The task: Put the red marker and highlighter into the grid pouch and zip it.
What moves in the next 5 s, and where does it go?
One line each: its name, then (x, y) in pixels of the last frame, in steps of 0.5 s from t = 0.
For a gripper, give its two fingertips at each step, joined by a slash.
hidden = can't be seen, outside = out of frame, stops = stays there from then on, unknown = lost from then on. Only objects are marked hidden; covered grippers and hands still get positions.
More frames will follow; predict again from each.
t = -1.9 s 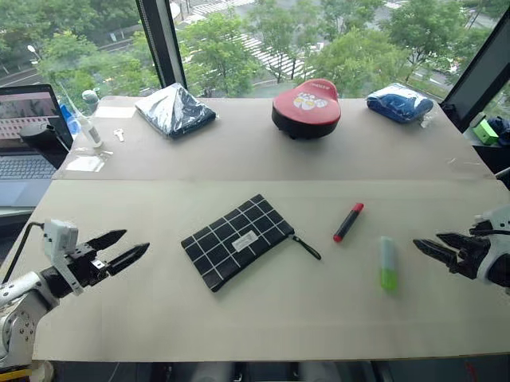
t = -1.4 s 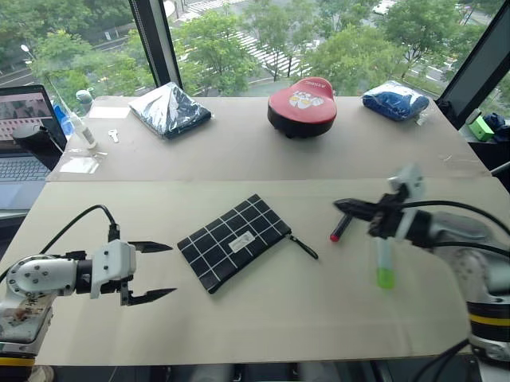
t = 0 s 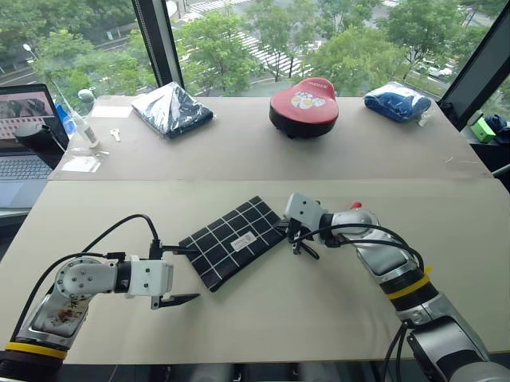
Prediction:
black grid pouch: (237, 243) (237, 243) (237, 243) (236, 237) (234, 227) (236, 215) (242, 210) (247, 208) (249, 208) stops
left gripper: (199, 251)/(200, 294) (215, 247)/(217, 285) (224, 242)/(226, 277) (228, 240)/(229, 268) (232, 240)/(230, 255) (237, 233)/(233, 237) (238, 225)/(235, 230) (239, 222)/(236, 227) stops
right gripper: (273, 228)/(276, 224) (273, 227)/(277, 223) (275, 227)/(278, 223) (280, 217)/(286, 212) (288, 201)/(298, 193) (302, 189)/(316, 180) (292, 206)/(306, 196) (285, 209)/(294, 203) (278, 209)/(283, 207) (265, 219)/(269, 217) (253, 226)/(257, 223)

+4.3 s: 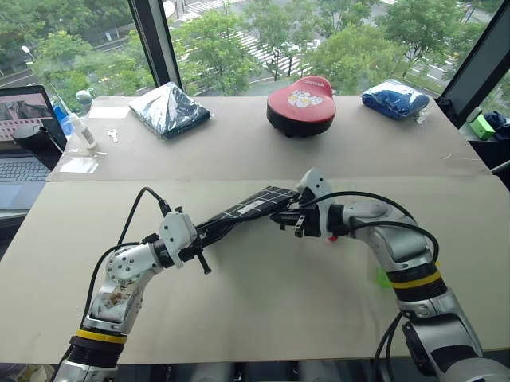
black grid pouch: (249, 209) (251, 208) (253, 207) (255, 206) (257, 206) (257, 207) (260, 210) (265, 213) stops
green highlighter: (387, 263) hidden hidden hidden hidden (387, 263) (387, 263) (390, 265) (396, 259) (385, 234) (338, 205)
left gripper: (238, 220)/(235, 226) (240, 221)/(237, 226) (242, 221)/(238, 227) (243, 221)/(240, 226) (244, 219)/(241, 224) (246, 221)/(243, 227) (249, 224)/(246, 231) stops
right gripper: (269, 216)/(273, 214) (258, 223)/(262, 220) (247, 230)/(251, 227) (236, 235)/(240, 232) (239, 231)/(244, 223) (302, 213)/(316, 192) (384, 239)/(412, 229) (378, 258)/(405, 252) (379, 253)/(400, 248) (373, 231)/(385, 225) (328, 211)/(333, 196)

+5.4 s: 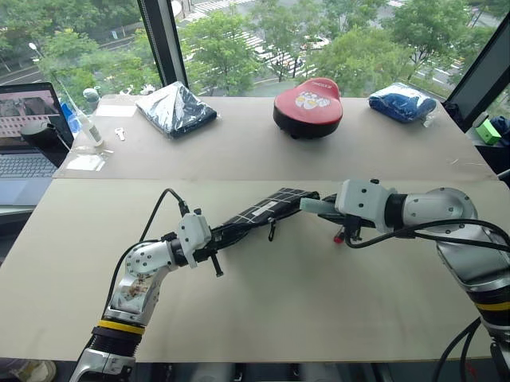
black grid pouch: (264, 212) (262, 213) (257, 213) (253, 217) (253, 218) (255, 215) (259, 212) (266, 212) (267, 213) stops
red and black marker: (347, 222) (347, 222) (347, 222) hidden (347, 222) (347, 222) (347, 222) (347, 222) (347, 222) (353, 224) (361, 230)
green highlighter: (328, 208) (320, 213) hidden hidden (285, 217) hidden hidden hidden hidden hidden hidden
left gripper: (253, 224)/(249, 231) (255, 230)/(251, 236) (256, 236)/(252, 242) (254, 236)/(250, 242) (255, 234)/(251, 240) (256, 229)/(252, 235) (257, 225)/(253, 232) (257, 225)/(253, 232) (257, 227)/(253, 233) (259, 230)/(255, 236) (258, 231)/(255, 238)
right gripper: (317, 214)/(322, 200) (299, 221)/(302, 206) (269, 222)/(271, 209) (264, 222)/(266, 211) (278, 215)/(281, 205) (270, 216)/(274, 202) (261, 219)/(267, 198) (328, 208)/(341, 187) (345, 216)/(368, 206) (346, 221)/(368, 218) (344, 223)/(359, 224)

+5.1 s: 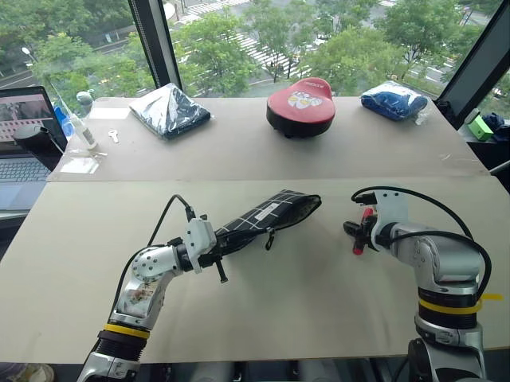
red and black marker: (363, 231) (358, 214) (346, 169) (324, 214) hidden hidden hidden hidden hidden hidden hidden
right gripper: (343, 224)/(357, 225) (346, 211)/(353, 207) (337, 173)/(342, 163) (317, 220)/(318, 208) (288, 224)/(289, 213) (271, 226)/(274, 215) (310, 220)/(318, 203) (316, 241)/(324, 223) (266, 241)/(276, 229) (260, 236)/(265, 232) (274, 234)/(278, 231)

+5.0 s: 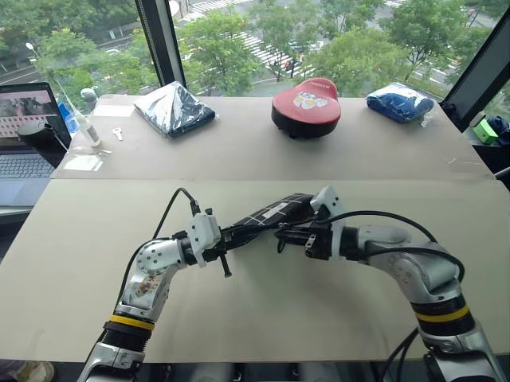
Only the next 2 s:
black grid pouch: (275, 216) (283, 223) (283, 221) (287, 224) (296, 236)
left gripper: (263, 227)/(259, 233) (265, 228)/(261, 235) (265, 227)/(261, 234) (266, 225)/(263, 235) (272, 232)/(273, 251)
right gripper: (274, 234)/(278, 231) (335, 231)/(339, 228) (335, 234)/(345, 226) (375, 243)/(387, 230) (349, 258)/(359, 241)

